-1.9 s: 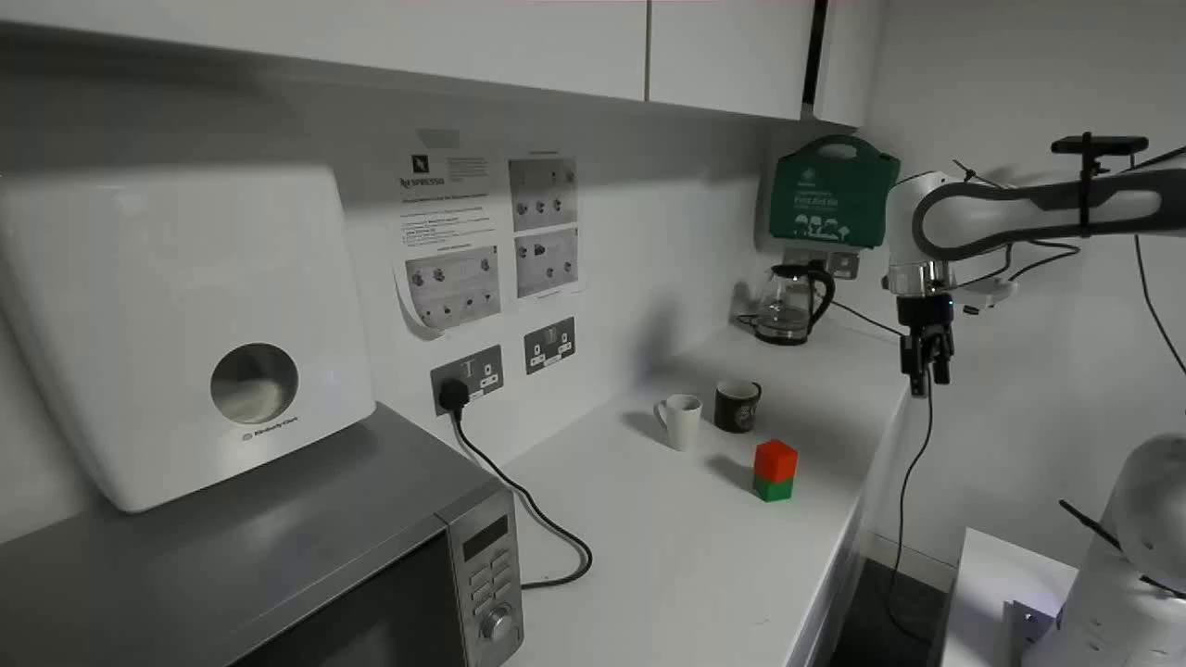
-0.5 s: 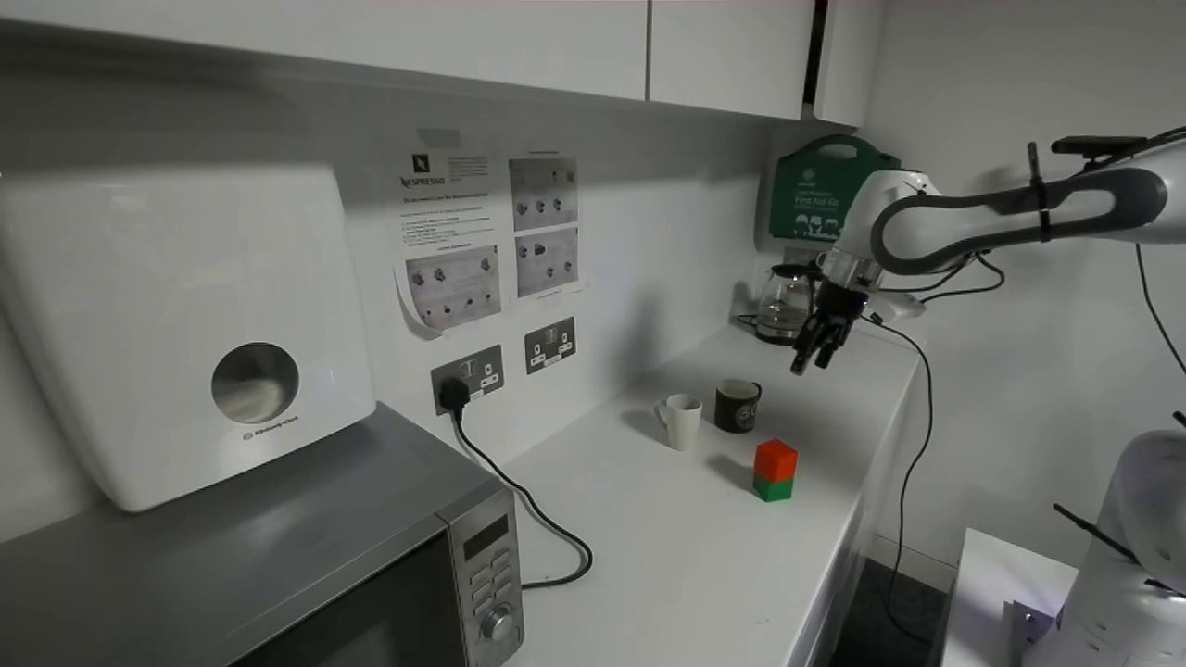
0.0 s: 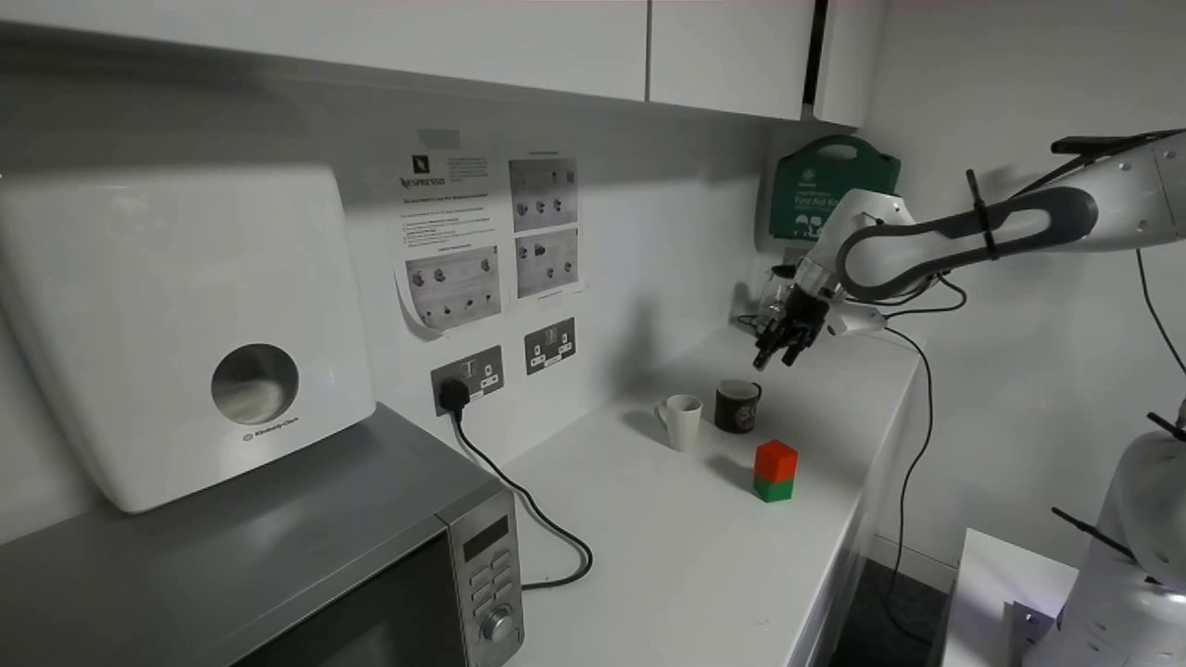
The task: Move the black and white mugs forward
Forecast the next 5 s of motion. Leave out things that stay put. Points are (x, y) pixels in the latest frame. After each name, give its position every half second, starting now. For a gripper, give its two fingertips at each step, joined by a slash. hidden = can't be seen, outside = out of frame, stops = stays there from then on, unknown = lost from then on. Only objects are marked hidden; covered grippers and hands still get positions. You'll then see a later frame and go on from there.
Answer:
gripper: (785, 363)/(757, 368) (777, 368)/(751, 377) (773, 371)/(756, 386) (754, 367)/(751, 385) (735, 364)/(741, 382) (730, 374)/(736, 390) (722, 389)/(725, 402) (726, 385)/(722, 398) (725, 382)/(707, 391) (739, 382)/(711, 388) (747, 387)/(715, 392)

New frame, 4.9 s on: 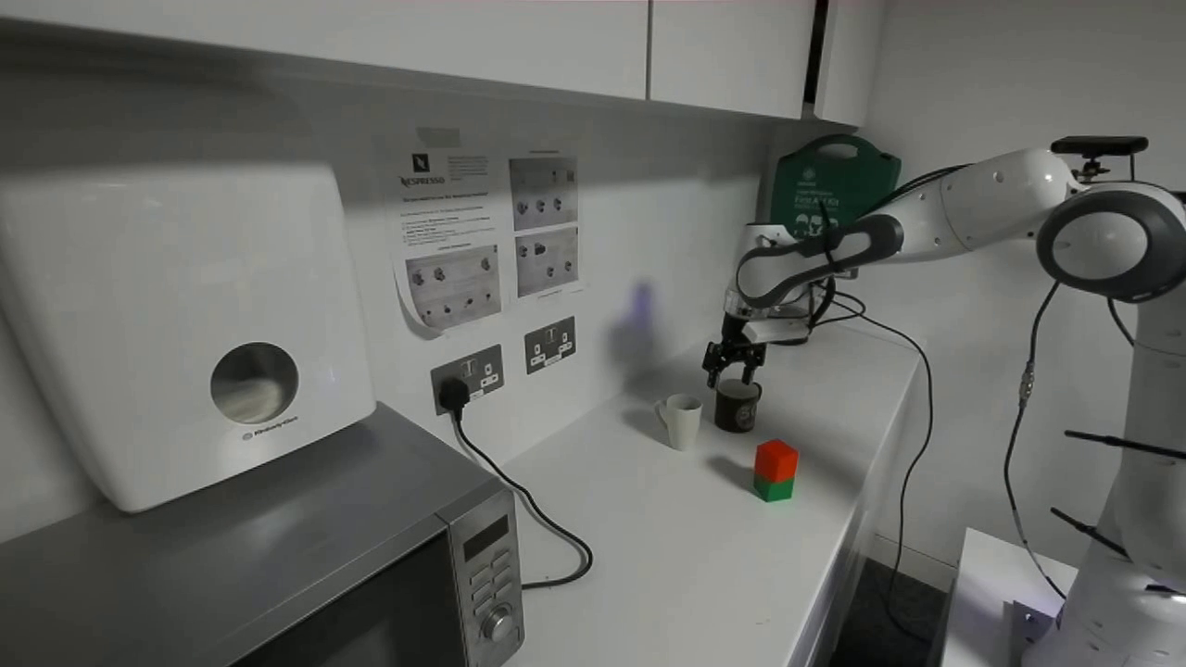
black mug: (738, 406) (738, 406) (738, 406) (739, 405) (748, 404) (770, 406) (794, 406) (811, 407) (826, 422) (833, 433) (836, 438)
gripper: (746, 384)/(714, 390) (744, 397)/(712, 403) (743, 402)/(711, 410) (740, 407)/(718, 413) (735, 409)/(731, 410) (755, 412)/(752, 413) (777, 410)/(774, 410) (794, 409)/(791, 410) (810, 425)/(807, 426) (817, 436)/(813, 437) (819, 442)/(816, 443)

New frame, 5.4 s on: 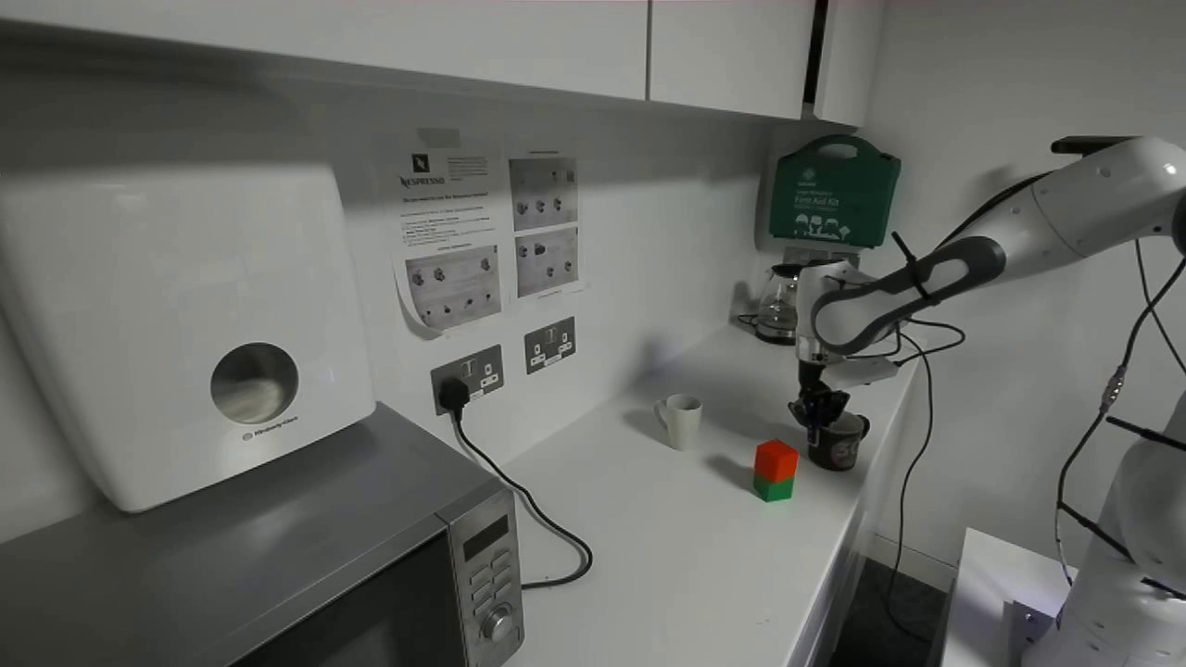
gripper: (821, 442)/(815, 444) (831, 431)/(804, 438) (834, 408)/(798, 416) (820, 388)/(785, 396) (793, 365)/(760, 373) (754, 361)/(722, 367) (729, 369)/(697, 376) (719, 377)/(687, 384) (716, 382)/(684, 389) (718, 392)/(686, 400) (718, 403)/(688, 412)

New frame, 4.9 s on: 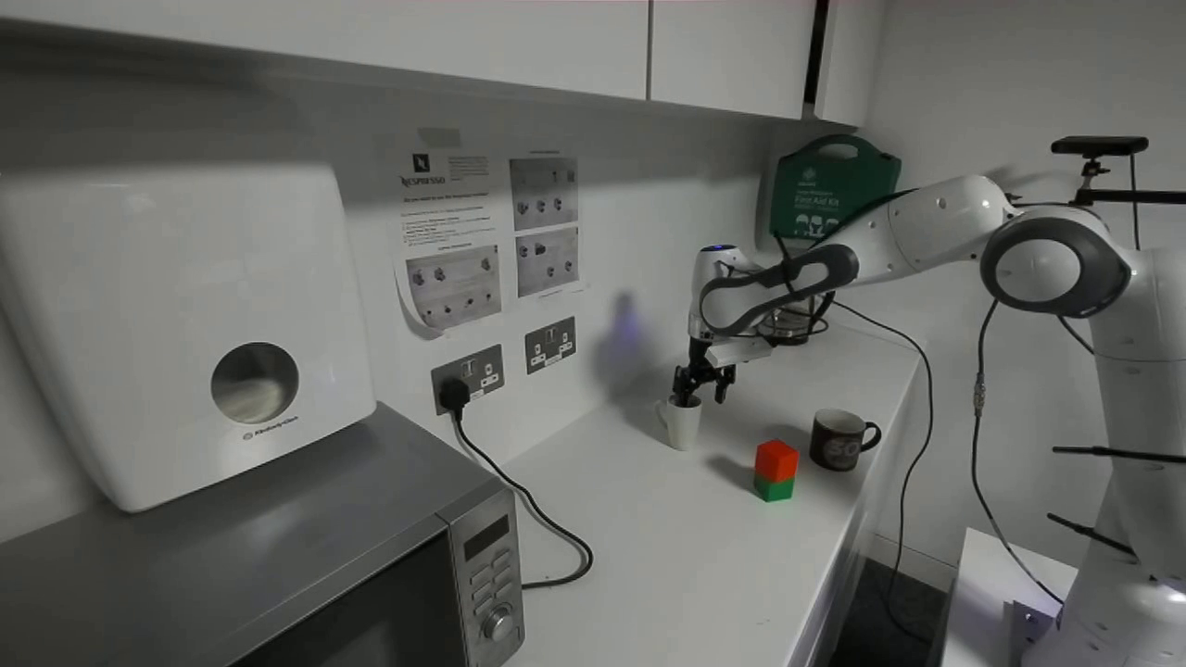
white mug: (680, 421) (684, 417) (689, 413) (700, 411) (710, 409) (718, 413) (727, 416) (731, 416) (733, 415) (743, 414) (754, 419)
gripper: (718, 402)/(687, 411) (711, 411)/(697, 415) (706, 408)/(702, 409) (713, 401)/(709, 403) (726, 397)/(722, 398) (737, 400)/(733, 401) (741, 399)/(737, 400) (745, 399)/(741, 400) (747, 398)/(743, 399) (758, 395)/(754, 396) (770, 399)/(766, 399)

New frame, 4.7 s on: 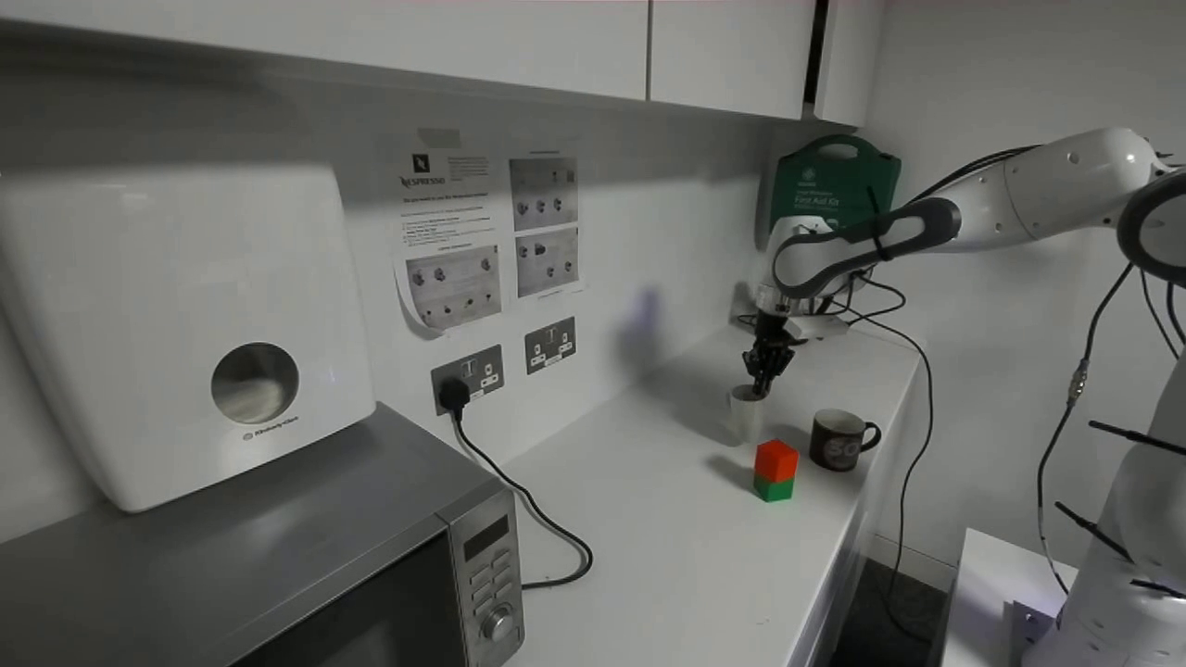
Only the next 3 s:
white mug: (747, 413) (757, 422) (762, 427) (766, 431) (771, 435) stops
gripper: (762, 395)/(759, 396) (773, 402)/(769, 403) (781, 410)/(777, 410) (784, 413)/(780, 414) (787, 417)/(783, 418) (787, 417)/(782, 418) (796, 408)/(774, 412)

